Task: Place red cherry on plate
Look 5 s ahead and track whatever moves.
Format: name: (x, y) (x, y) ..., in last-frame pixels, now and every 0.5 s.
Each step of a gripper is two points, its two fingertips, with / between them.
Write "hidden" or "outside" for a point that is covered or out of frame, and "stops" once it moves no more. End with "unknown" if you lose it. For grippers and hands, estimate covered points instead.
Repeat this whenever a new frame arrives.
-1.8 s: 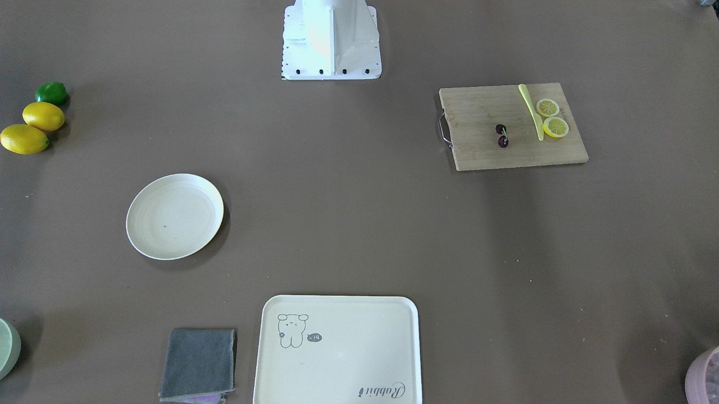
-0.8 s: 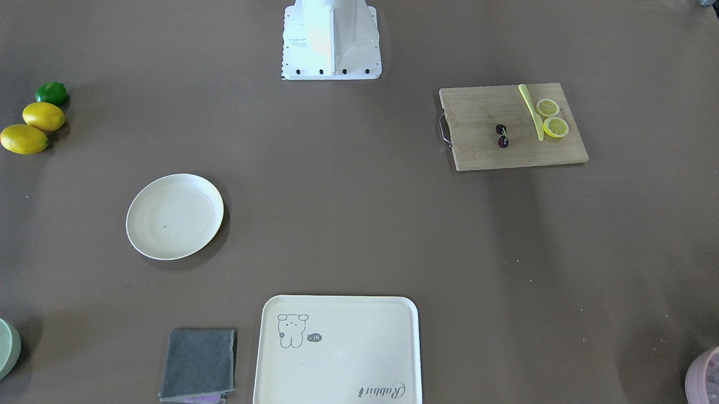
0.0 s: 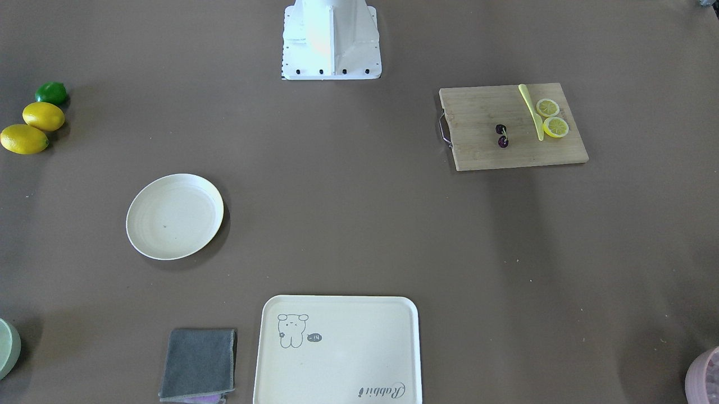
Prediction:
round white plate: (175, 217) (175, 217) (175, 217) (175, 217) (175, 217) (175, 217) (175, 217) (175, 217) (179, 218) (186, 219) (208, 217)
robot's right gripper: outside outside outside outside (7, 208)/outside (80, 223)/(34, 231) (138, 219)/(97, 225) (151, 219)/(113, 226) (143, 225)/(131, 227) (138, 226)/(136, 227) (162, 225)/(160, 225)

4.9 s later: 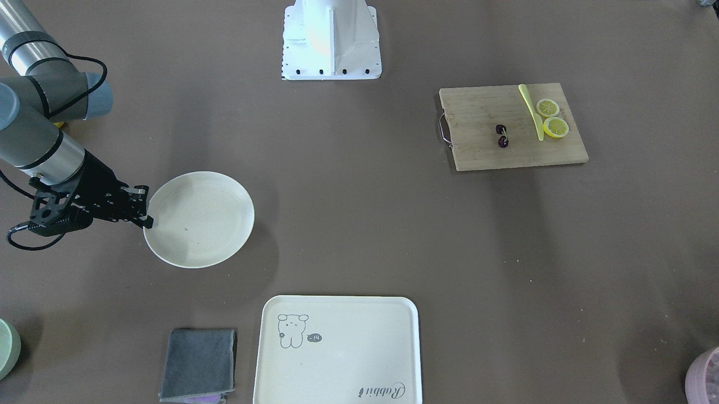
round white plate: (199, 219) (251, 207) (303, 195) (341, 187) stops
pair of dark red cherries: (502, 136) (502, 136) (502, 136) (502, 136) (502, 136) (502, 136) (502, 136) (502, 136) (502, 136) (502, 136) (483, 131)
robot's left gripper: outside outside outside outside outside/(707, 153) (625, 183)/(588, 167) (545, 188)/(506, 176) (546, 165)/(508, 157) (526, 146)/(490, 141) (519, 142)/(496, 139) (510, 133)/(507, 133)
robot's right gripper: (151, 225)/(149, 226) (228, 215)/(227, 215) (287, 194)/(286, 195) (300, 185)/(298, 186) (304, 185)/(294, 186) (304, 184)/(273, 188) (277, 194)/(241, 197) (270, 200)/(233, 202) (256, 205)/(218, 208) (215, 215)/(175, 217) (192, 214)/(152, 214)

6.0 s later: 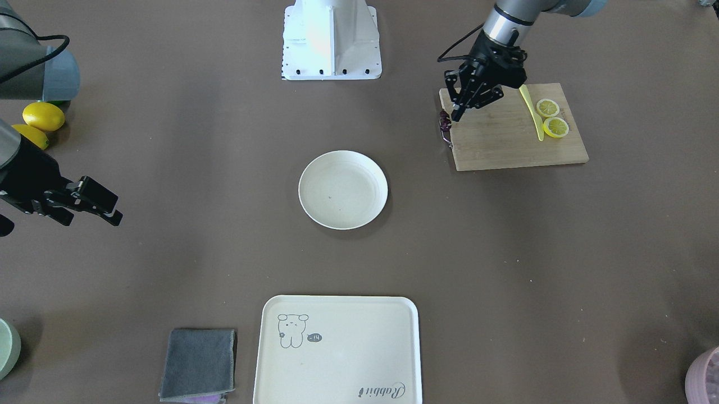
pair of dark red cherries: (446, 122) (388, 134) (357, 155) (342, 183) stops
robot's left gripper: (454, 119)/(454, 119) (381, 130)/(381, 130) (352, 163)/(351, 163) (347, 176)/(345, 176) (365, 180)/(333, 175) (441, 207)/(394, 198) (604, 233)/(549, 224) outside/(688, 212) outside outside outside
robot's right gripper: (119, 221)/(74, 222) (43, 218)/outside outside outside outside outside outside outside outside outside outside

